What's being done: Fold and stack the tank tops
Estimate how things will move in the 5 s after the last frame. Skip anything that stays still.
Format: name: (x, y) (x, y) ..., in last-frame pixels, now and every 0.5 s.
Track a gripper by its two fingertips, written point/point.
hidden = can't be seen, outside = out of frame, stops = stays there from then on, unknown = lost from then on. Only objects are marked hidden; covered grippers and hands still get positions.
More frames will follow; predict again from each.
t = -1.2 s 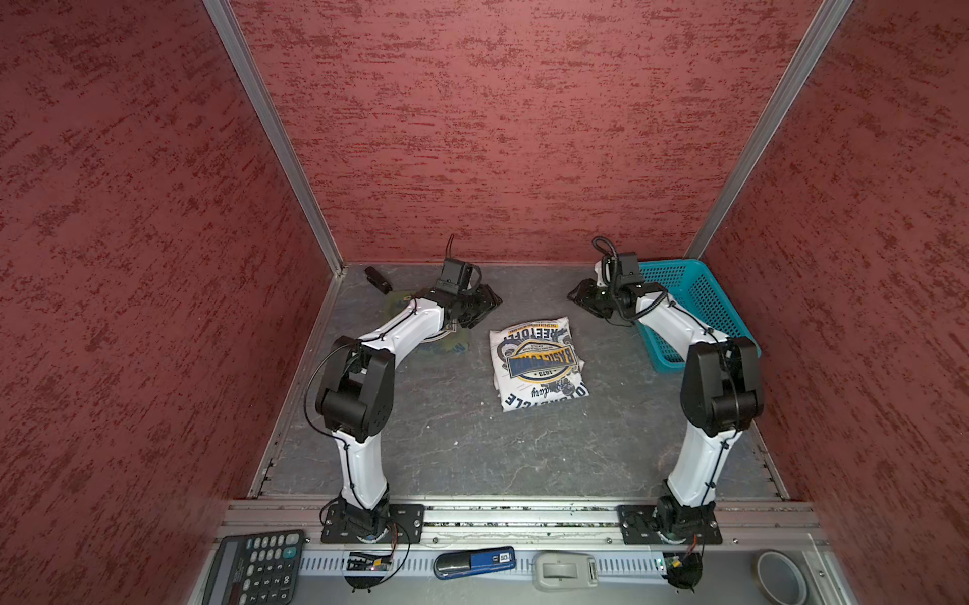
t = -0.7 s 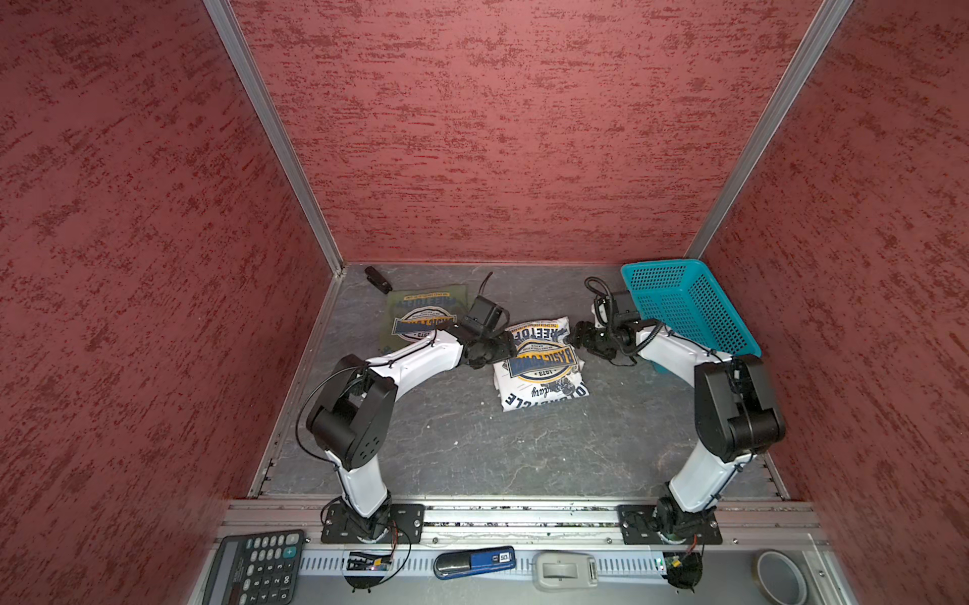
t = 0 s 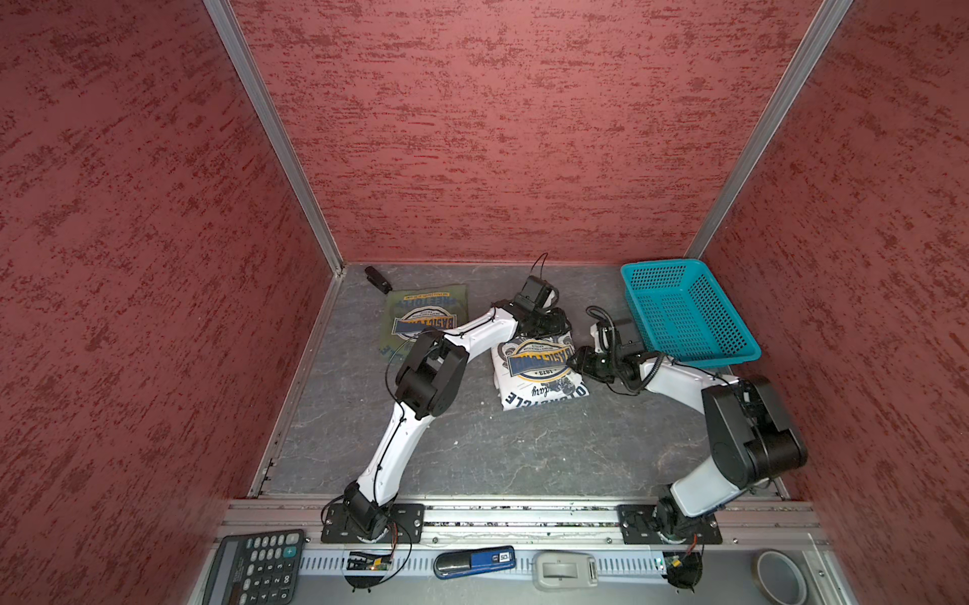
white printed tank top: (538, 363) (536, 363) (535, 362) (535, 361) (537, 359) (538, 357) (533, 356) (508, 319) (477, 311) (445, 313) (419, 315)
robot's left gripper: (557, 330)/(571, 327) (549, 324)/(562, 320) (512, 317)/(539, 309) (483, 384)/(508, 372) (497, 380)/(508, 374) (498, 378)/(514, 370) (508, 371)/(513, 368) (492, 316)/(495, 315) (424, 283)/(427, 282) (387, 319)/(394, 313) (377, 339)/(394, 321)
robot's right gripper: (565, 363)/(578, 368) (568, 379)/(571, 381) (564, 350)/(585, 357) (550, 329)/(571, 336) (560, 329)/(568, 332) (557, 343)/(577, 352) (546, 354)/(554, 358) (525, 319)/(527, 320) (470, 284)/(472, 285) (441, 301)/(447, 303) (449, 311)/(467, 316)

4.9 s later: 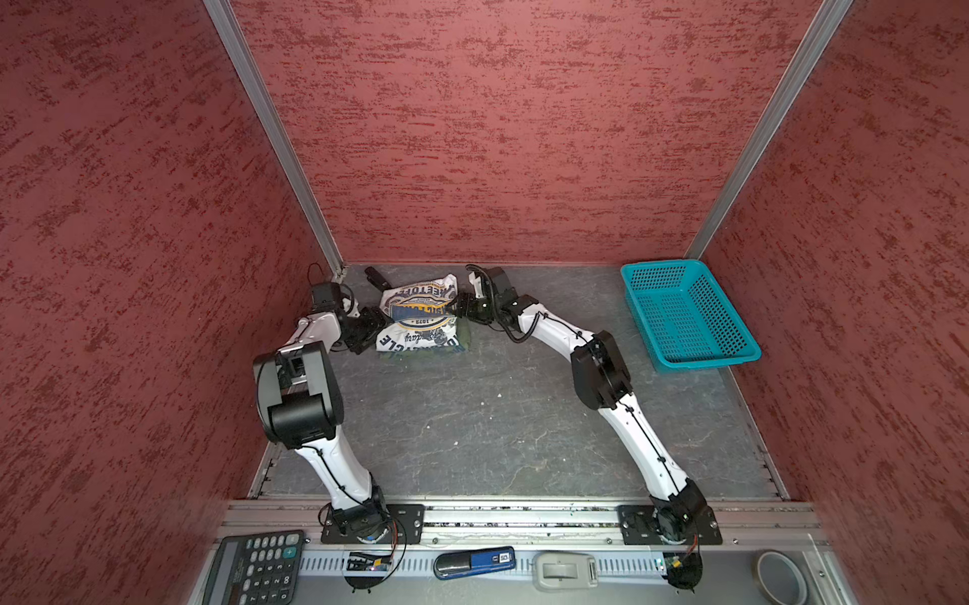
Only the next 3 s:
robot's left gripper: (376, 339)/(393, 321) (386, 339)/(399, 325) (397, 331)/(404, 323) (390, 357)/(405, 340) (333, 353)/(362, 327) (373, 364)/(410, 357) (388, 348)/(424, 352)
robot's right gripper: (447, 307)/(464, 312) (439, 319)/(456, 322) (444, 323)/(449, 323) (453, 335)/(464, 337) (515, 309)/(543, 307) (612, 354)/(652, 355) (630, 346)/(669, 351)

